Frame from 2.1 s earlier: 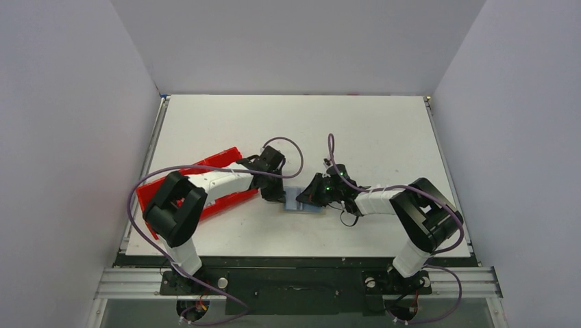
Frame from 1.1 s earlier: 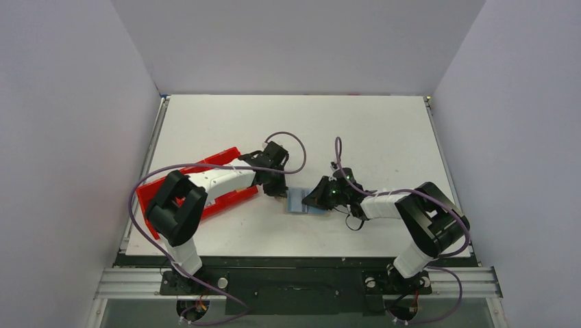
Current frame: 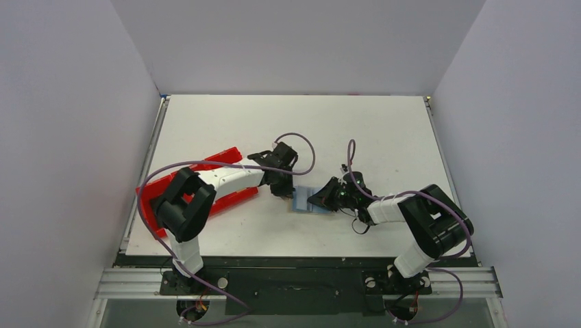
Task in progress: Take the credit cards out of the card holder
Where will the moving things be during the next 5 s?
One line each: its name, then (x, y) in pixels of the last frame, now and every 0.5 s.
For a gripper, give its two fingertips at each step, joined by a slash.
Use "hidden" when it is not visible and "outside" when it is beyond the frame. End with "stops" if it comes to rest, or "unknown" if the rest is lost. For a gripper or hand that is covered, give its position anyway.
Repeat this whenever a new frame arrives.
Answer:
silver credit card: hidden hidden hidden (322, 203) (322, 202) (321, 202) (319, 200) (316, 197) stops
robot's left gripper: (291, 196)/(293, 196) (295, 197)/(297, 197) (300, 197)/(302, 196) (309, 195)/(311, 195) (320, 202)/(322, 202) (310, 190)/(311, 190) (304, 193)/(305, 193) (303, 194)/(307, 193) (304, 197)/(309, 195) stops
robot's right gripper: (308, 198)/(309, 199) (309, 198)/(310, 199) (310, 197)/(314, 201) (324, 188)/(333, 193) (337, 194)/(347, 200) (326, 197)/(334, 199) (328, 200)/(331, 201) (324, 195)/(326, 195) stops

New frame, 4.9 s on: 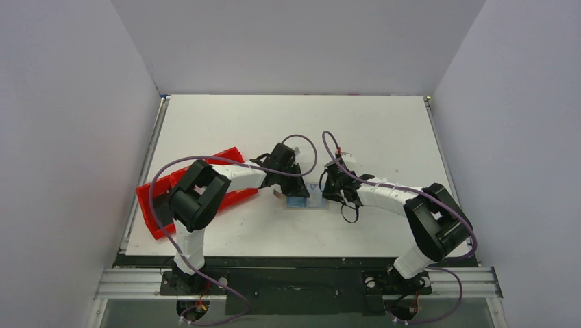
silver credit card: (314, 195) (310, 194) (306, 193) (301, 193) (297, 192) (295, 185) (298, 169) (300, 163) (297, 161) (292, 161) (289, 163)
robot's left gripper: (308, 196)/(310, 195) (304, 194)/(305, 193) (299, 194)/(300, 193) (294, 194)/(296, 193) (292, 190)/(293, 190) (291, 184)/(292, 184) (292, 169)/(293, 169) (294, 163)/(294, 162) stops
robot's right gripper: (324, 194)/(325, 195) (322, 194)/(324, 194) (322, 194)/(324, 194) (322, 194)/(324, 194) (323, 194)/(324, 195) (317, 184)/(332, 187) (303, 171)/(315, 175) (302, 167)/(306, 169) (302, 165)/(303, 166) (294, 165)/(295, 165) (294, 167)/(296, 171)

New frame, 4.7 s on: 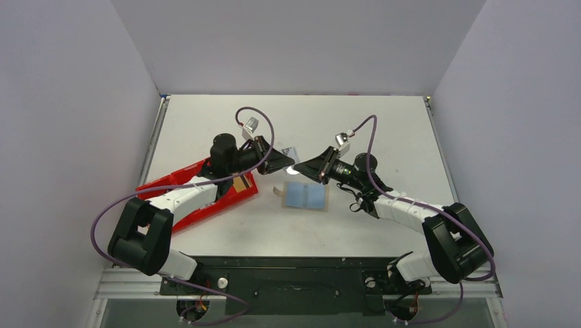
silver credit card: (290, 160) (288, 165) (242, 168) (207, 193) (207, 195) (207, 196) (207, 196) (207, 196) (207, 197) (207, 197) hidden
robot's left gripper: (293, 161)/(294, 160) (290, 164)/(291, 164) (245, 167)/(246, 167) (198, 191)/(200, 190) (194, 195)/(196, 194) (194, 195)/(199, 193) (194, 191)/(206, 186) (212, 175)/(226, 169) (264, 174)/(278, 173) (285, 188)/(291, 189) (286, 193)/(288, 193)
robot's right gripper: (294, 166)/(294, 167) (296, 167)/(304, 174) (307, 170)/(321, 175) (308, 175)/(323, 180) (309, 177)/(324, 181) (309, 177)/(324, 180) (309, 176)/(325, 180) (312, 177)/(329, 182) (317, 180)/(334, 186) (320, 189)/(338, 195) (318, 191)/(335, 197)

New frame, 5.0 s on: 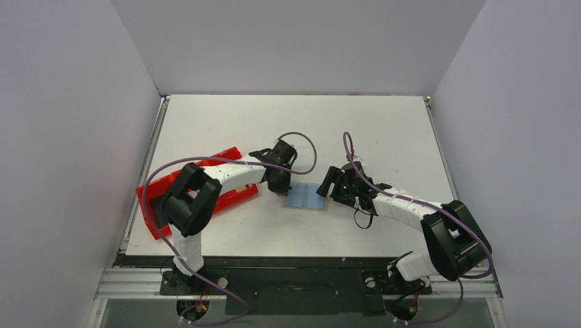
tan card holder with blue sleeves: (305, 196) (304, 195) (303, 195) (301, 195) (311, 193) (318, 192) stops
robot's left gripper: (286, 193)/(288, 193) (286, 193)/(288, 193) (287, 193)/(288, 193) (288, 192)/(289, 193) (300, 195)/(302, 195) (299, 195)/(300, 195) (295, 188)/(296, 188) (284, 184)/(286, 184) (288, 189)/(290, 189) (288, 189)/(289, 189) (284, 181)/(285, 181)
robot's right gripper: (318, 191)/(335, 197) (313, 188)/(328, 195) (310, 184)/(322, 194) (309, 183)/(314, 189) (323, 187)/(324, 187) (335, 183)/(336, 184) (333, 186)/(335, 186) (329, 183)/(334, 184) (320, 183)/(330, 184) (305, 183)/(315, 186) (304, 184)/(314, 187)

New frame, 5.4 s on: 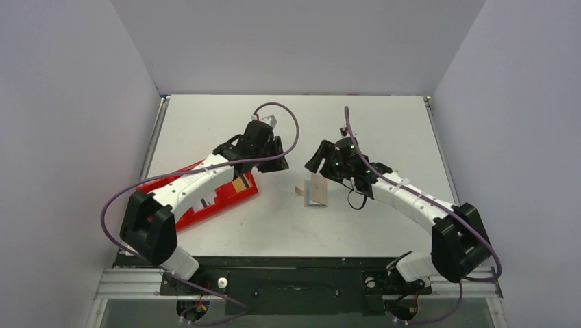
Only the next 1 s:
robot's left gripper: (281, 167)/(287, 166) (257, 144)/(270, 142) (245, 148)/(259, 146)
robot's right gripper: (307, 165)/(322, 171) (331, 146)/(349, 153) (338, 148)/(356, 155)

